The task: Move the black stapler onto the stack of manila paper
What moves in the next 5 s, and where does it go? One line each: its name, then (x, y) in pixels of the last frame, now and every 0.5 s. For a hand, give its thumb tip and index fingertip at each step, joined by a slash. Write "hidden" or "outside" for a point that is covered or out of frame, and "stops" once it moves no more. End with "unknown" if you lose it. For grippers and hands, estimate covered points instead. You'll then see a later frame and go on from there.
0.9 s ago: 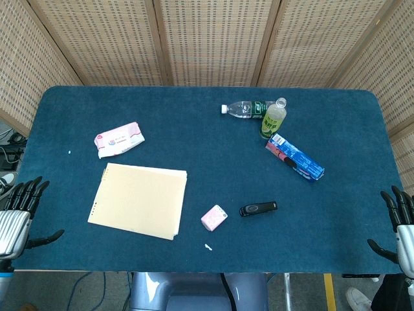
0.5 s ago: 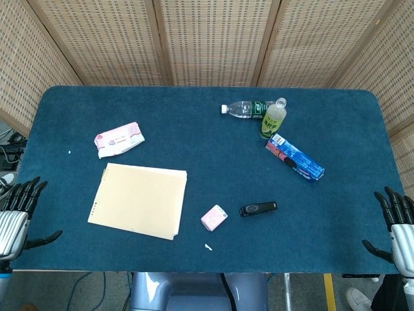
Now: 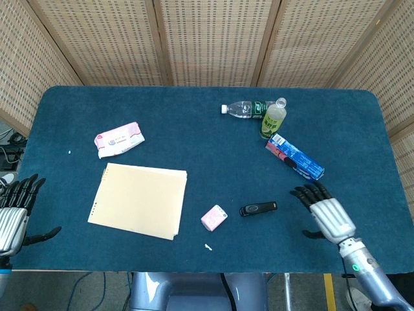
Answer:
black stapler: (258, 209) (258, 209) (259, 211) (255, 198) (240, 187) (225, 189) (222, 190) stops
left robot hand: (61, 227)/(45, 179) (62, 224)/(47, 176) (62, 222)/(47, 174) (63, 221)/(48, 174) (61, 220)/(46, 172) (60, 219)/(44, 171) (61, 219)/(46, 172) (62, 219)/(47, 172) (74, 214)/(63, 166) (130, 204)/(135, 158) (192, 202)/(205, 166)
right robot hand: (302, 231)/(290, 192) (269, 222)/(258, 196) (262, 219)/(255, 201) (258, 205)/(252, 188) (243, 196)/(237, 178) (228, 198)/(221, 180) (227, 199)/(217, 167) (241, 193)/(228, 151) (299, 200)/(296, 157) (344, 216)/(353, 171) (359, 219)/(374, 174)

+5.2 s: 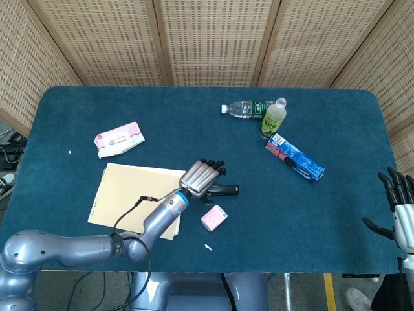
black stapler: (221, 190) (221, 190) (221, 190) (221, 191) (219, 188) (209, 172) (172, 174) (142, 189) (139, 194) stops
left robot hand: (213, 203)/(226, 172) (221, 201)/(230, 175) (221, 201)/(229, 176) (220, 201)/(228, 177) (219, 196)/(224, 176) (211, 179)/(213, 163) (174, 181)/(176, 165) (144, 197)/(145, 180) (140, 203)/(145, 178) (121, 201)/(123, 160) (76, 194)/(59, 147)
right robot hand: (363, 219)/(378, 173) (366, 217)/(382, 172) (368, 216)/(386, 172) (370, 216)/(387, 171) (370, 216)/(389, 170) (367, 216)/(385, 171) (360, 218)/(375, 172) (355, 219)/(368, 174) (357, 219)/(371, 174) (358, 220)/(373, 175) (360, 224)/(375, 177)

